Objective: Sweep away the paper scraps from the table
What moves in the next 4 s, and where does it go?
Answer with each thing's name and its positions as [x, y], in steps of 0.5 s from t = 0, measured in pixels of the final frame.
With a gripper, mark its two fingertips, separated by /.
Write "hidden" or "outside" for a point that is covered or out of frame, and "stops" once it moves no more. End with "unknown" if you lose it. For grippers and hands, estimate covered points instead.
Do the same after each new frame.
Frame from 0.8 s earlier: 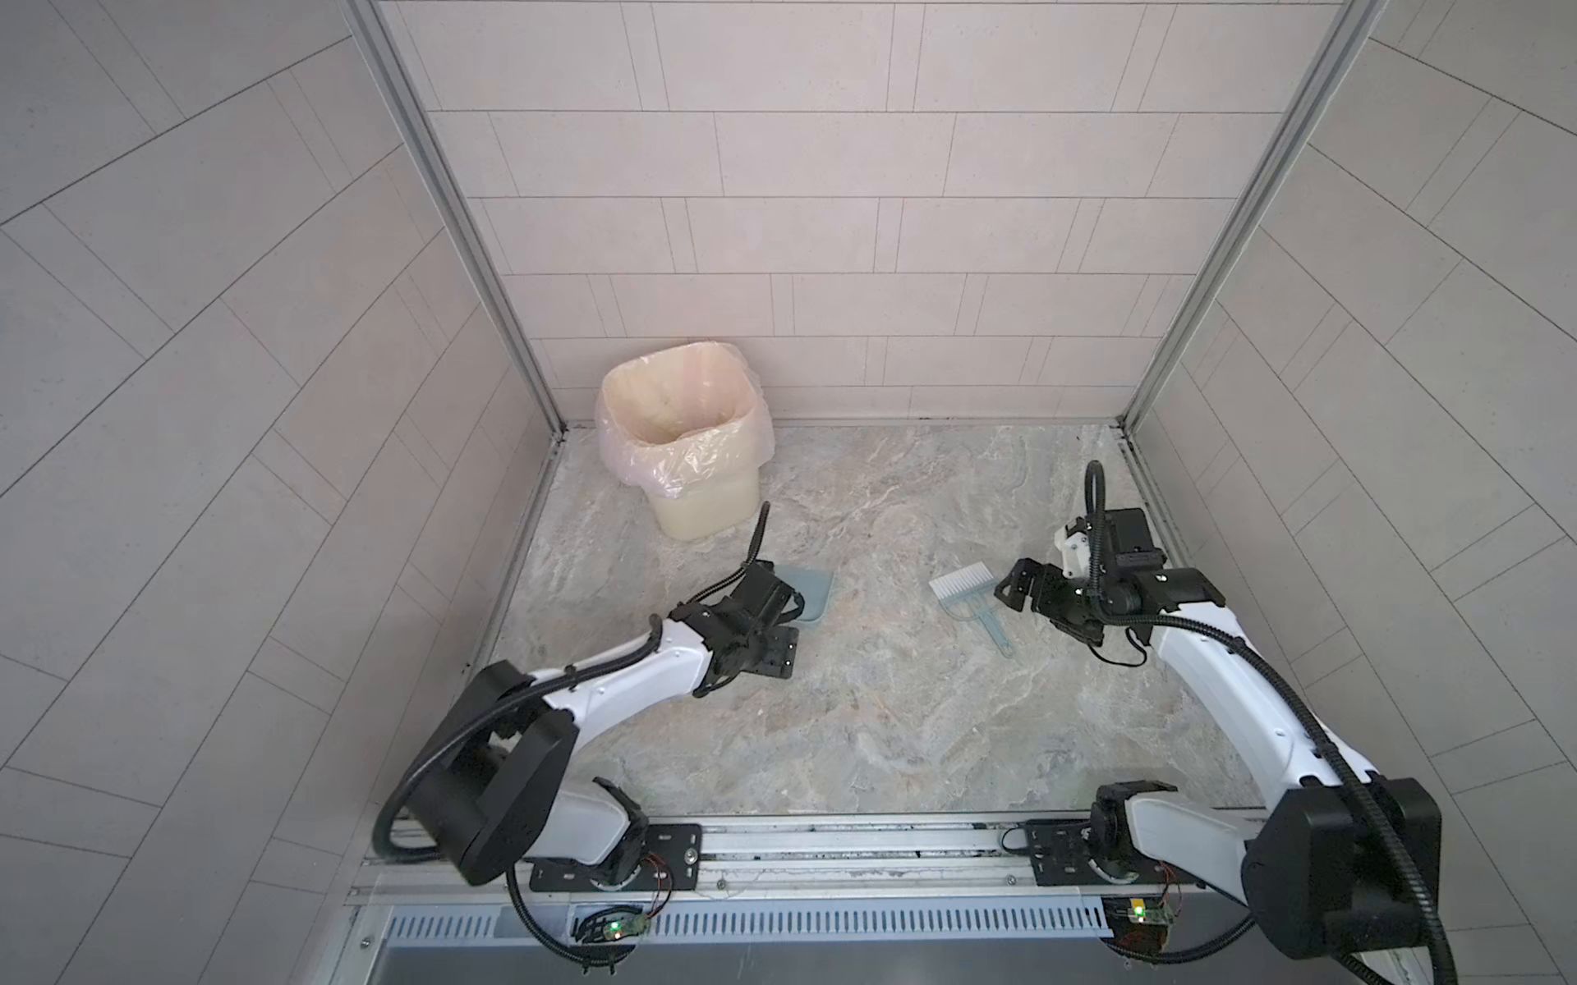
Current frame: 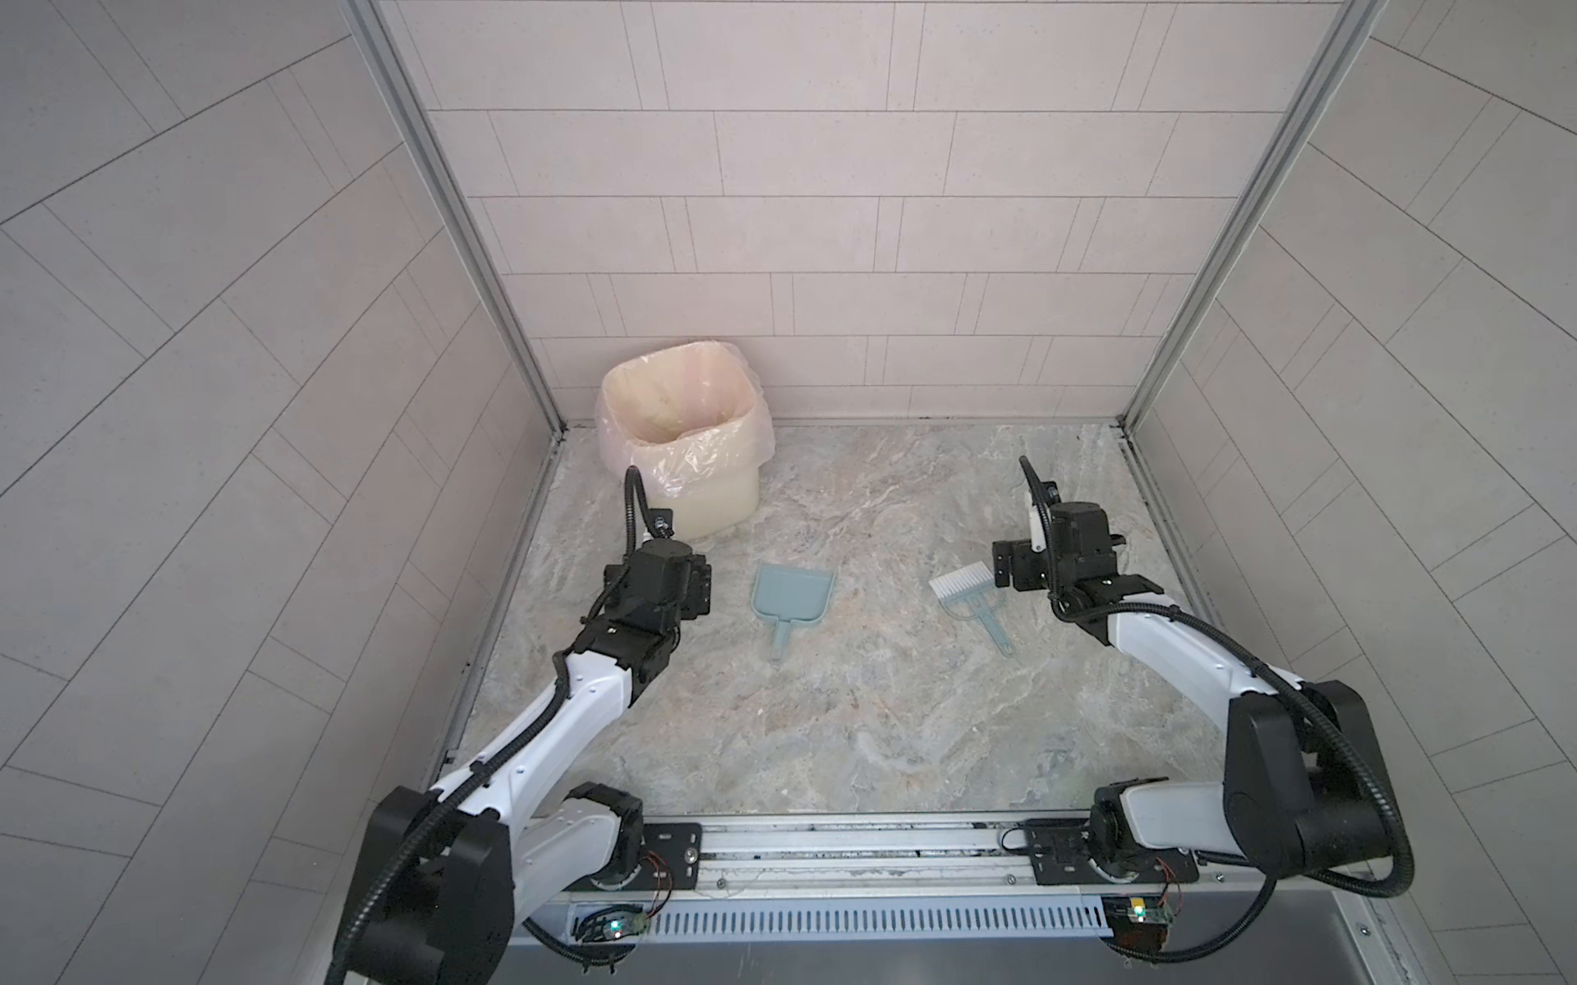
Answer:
right gripper: [1035, 500]/[1057, 497] [1058, 512]/[1078, 512] stops

